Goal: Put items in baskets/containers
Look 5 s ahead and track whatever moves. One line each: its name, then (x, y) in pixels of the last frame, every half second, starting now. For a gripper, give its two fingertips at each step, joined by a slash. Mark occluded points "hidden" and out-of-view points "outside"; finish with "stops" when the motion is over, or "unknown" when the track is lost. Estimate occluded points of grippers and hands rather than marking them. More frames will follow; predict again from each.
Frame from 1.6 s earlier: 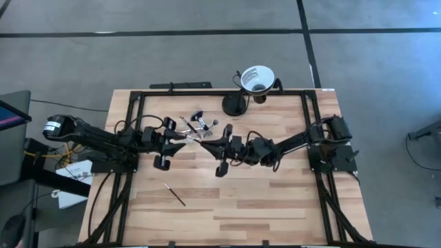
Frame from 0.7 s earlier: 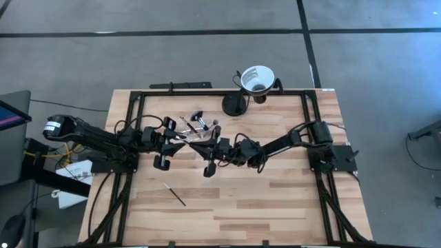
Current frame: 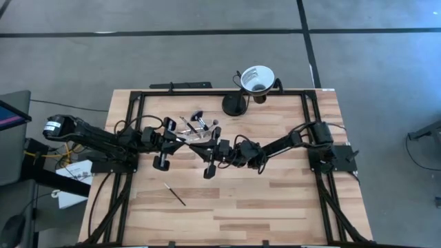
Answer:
slim light-colored makeup brush: (185, 143) (175, 132) (165, 122) (168, 122) (176, 126) (179, 129) stops
robot's left gripper: (185, 140)/(185, 141) (188, 129)/(188, 130) (169, 115)/(170, 116) (167, 116)/(167, 116) (177, 121)/(177, 122) (181, 124)/(182, 124) (184, 124)/(188, 126) (181, 121)/(185, 124) stops
robot's right gripper: (190, 146)/(190, 145) (192, 148)/(196, 141) (198, 151)/(203, 143) (198, 150)/(203, 142) (194, 164)/(198, 155) (198, 176)/(201, 167) (199, 178)/(202, 170) (198, 179)/(200, 172) (180, 186)/(183, 179) (175, 192)/(177, 185) (176, 199)/(177, 191)

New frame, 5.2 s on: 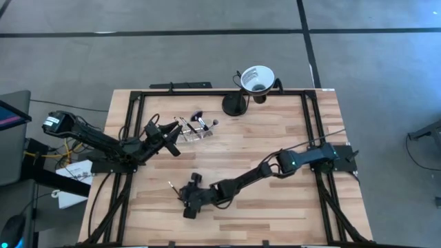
thin black makeup brush: (178, 193) (180, 192) (180, 192) (180, 192) (180, 192) (179, 190) (200, 170) (227, 147) (221, 152) (195, 146) (190, 145)
robot's left gripper: (179, 123)/(182, 126) (179, 123)/(182, 126) (179, 123)/(182, 126) (180, 124)/(183, 127) (180, 124)/(183, 127) (180, 124)/(183, 127) (181, 125)/(184, 129) (182, 125)/(184, 129) (192, 138)/(192, 143) (193, 142)/(192, 147) (192, 143)/(191, 149)
robot's right gripper: (179, 198)/(180, 190) (188, 191)/(190, 183) (196, 187)/(196, 179) (198, 195)/(196, 187) (184, 195)/(182, 188) (186, 190)/(186, 188) (188, 174)/(188, 173) (227, 147)/(227, 147) (223, 150)/(223, 150) (202, 150)/(202, 150) (198, 149)/(198, 149)

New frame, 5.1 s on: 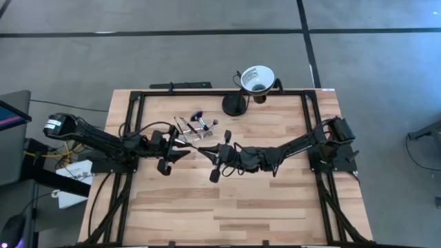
thin black makeup brush: (190, 145) (190, 146) (191, 145) (184, 130) (180, 121) (178, 123) (174, 126) (176, 128) (178, 129) stops
robot's left gripper: (191, 145)/(190, 151) (190, 144)/(189, 150) (189, 144)/(189, 144) (190, 129)/(191, 130) (191, 119)/(191, 119) (187, 120)/(187, 120) (180, 121)/(180, 121) (179, 125)/(179, 125) (178, 124)/(180, 126) (178, 124)/(181, 127) (167, 130)/(168, 133)
robot's right gripper: (198, 149)/(198, 149) (198, 149)/(198, 149) (198, 149)/(198, 147) (208, 155)/(211, 149) (210, 161)/(214, 154) (210, 161)/(214, 154) (210, 162)/(213, 155) (210, 162)/(213, 155) (210, 162)/(213, 155) (212, 162)/(214, 154) (257, 153)/(258, 151)

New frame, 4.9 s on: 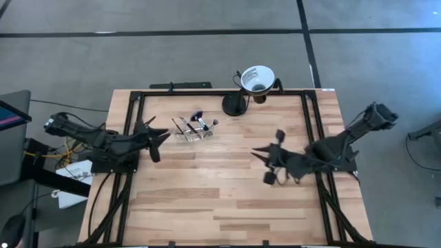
robot's left gripper: (169, 130)/(171, 133) (165, 134)/(166, 137) (163, 137)/(164, 140) (168, 142)/(169, 146) (169, 159)/(168, 163) (173, 158)/(173, 162) stops
robot's right gripper: (250, 153)/(251, 150) (268, 162)/(268, 160) (275, 146)/(275, 145) (274, 142)/(274, 142) stops

